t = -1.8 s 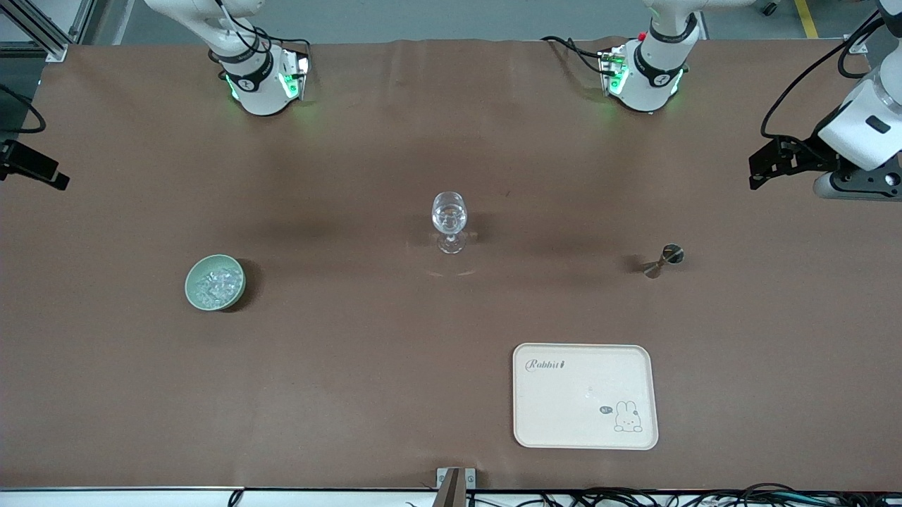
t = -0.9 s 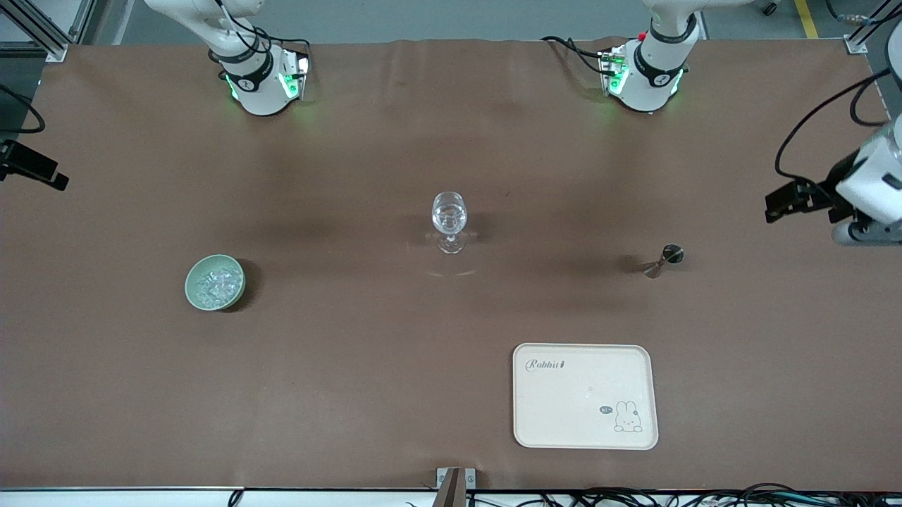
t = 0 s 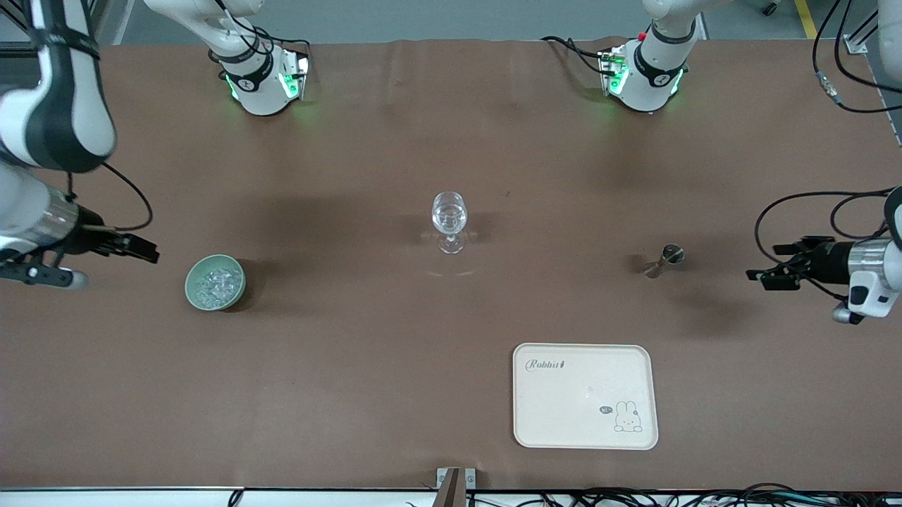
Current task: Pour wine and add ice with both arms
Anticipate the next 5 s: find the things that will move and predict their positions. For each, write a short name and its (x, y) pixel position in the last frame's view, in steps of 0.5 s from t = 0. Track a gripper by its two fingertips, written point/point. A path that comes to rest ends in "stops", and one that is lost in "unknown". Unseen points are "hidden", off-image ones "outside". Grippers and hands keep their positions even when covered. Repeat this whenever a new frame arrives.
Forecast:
metal jigger: (664, 262) (664, 262) (664, 262) (664, 262) (664, 262) (664, 262) (664, 262) (664, 262) (633, 255) (594, 247) (555, 238)
clear ice cube: (223, 277) (223, 277) (223, 277) (223, 277) (223, 277) (223, 277) (223, 277) (223, 277) (179, 258) (123, 233) (67, 208)
robot's left gripper: (748, 275)/(772, 251) (697, 284)/(707, 256) (676, 276)/(683, 251) (666, 273)/(671, 250) (660, 272)/(665, 252) (658, 270)/(662, 253) (657, 268)/(660, 252) (654, 264)/(656, 256) (643, 265)/(645, 258) (617, 265)/(619, 257) (560, 252)/(563, 243)
robot's right gripper: (110, 251)/(154, 258) (169, 269)/(207, 274) (190, 272)/(220, 276) (201, 273)/(223, 276) (207, 273)/(229, 276) (208, 272)/(227, 275) (209, 272)/(226, 274) (213, 273)/(223, 275) (210, 274)/(220, 275) (151, 264)/(163, 266) (61, 204)/(76, 206)

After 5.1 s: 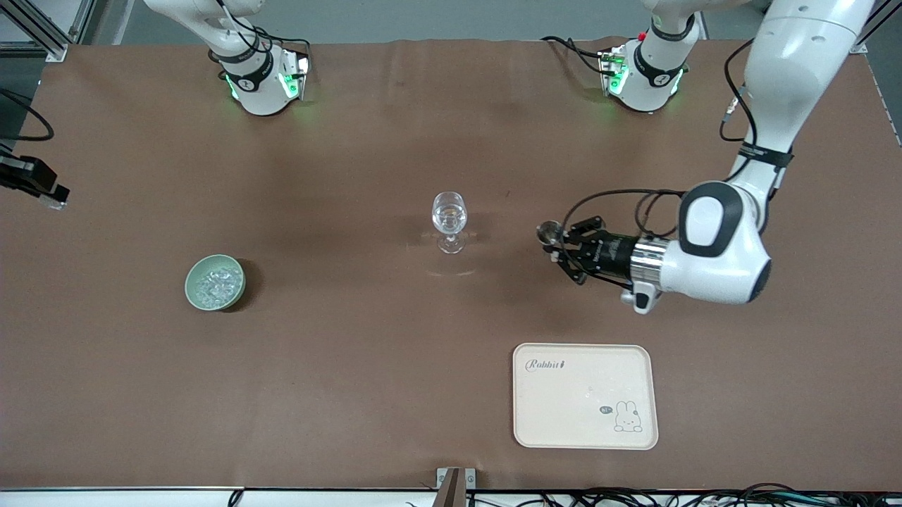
metal jigger: (547, 237) (501, 208) (486, 198) (470, 188) (462, 190) (460, 194) (459, 193) (478, 215) (502, 244) (540, 287) (602, 350)
clear ice cube: (55, 203) (55, 203) (48, 203) (42, 203) (39, 203) (39, 203) (39, 203) (53, 203) (70, 203) (123, 203) (284, 205)
robot's left gripper: (546, 247)/(550, 238) (505, 217)/(508, 208) (489, 197)/(492, 188) (483, 194)/(485, 185) (479, 197)/(480, 187) (477, 201)/(477, 191) (477, 199)/(477, 189) (480, 200)/(480, 191) (491, 221)/(493, 211) (547, 301)/(548, 290) (601, 361)/(598, 350)
robot's right gripper: (52, 195)/(67, 197) (50, 195)/(65, 196) (32, 192)/(48, 194) (35, 194)/(51, 195) (35, 194)/(52, 195) (36, 194)/(52, 195) (36, 194)/(52, 195) (36, 194)/(52, 195) (40, 194)/(57, 196) (113, 192)/(129, 194) (284, 199)/(299, 202)

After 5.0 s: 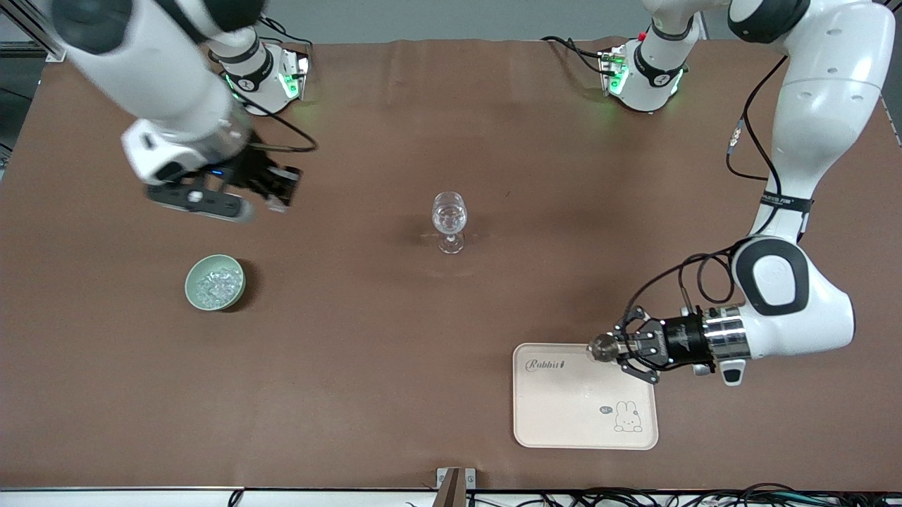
metal jigger: (602, 348) (610, 379) stops
clear ice cube: (278, 204) (385, 210) (426, 208) (450, 209) (450, 210) (450, 210) (450, 214) stops
robot's left gripper: (598, 358)/(596, 347) (607, 389)/(603, 379) (614, 392)/(610, 383) (612, 390)/(607, 380) (628, 406)/(612, 368) (675, 384)/(670, 343) (716, 351)/(734, 318) (750, 303)/(799, 286) (759, 245)/(816, 236) (760, 183)/(815, 176) (741, 161)/(801, 158)
robot's right gripper: (276, 198)/(291, 201) (380, 204)/(393, 209) (429, 189)/(442, 194) (447, 190)/(458, 194) (448, 189)/(459, 193) (449, 188)/(460, 192) (448, 188)/(461, 193) (439, 187)/(466, 198) (345, 198)/(393, 215) (148, 195)/(203, 212) outside/(52, 194)

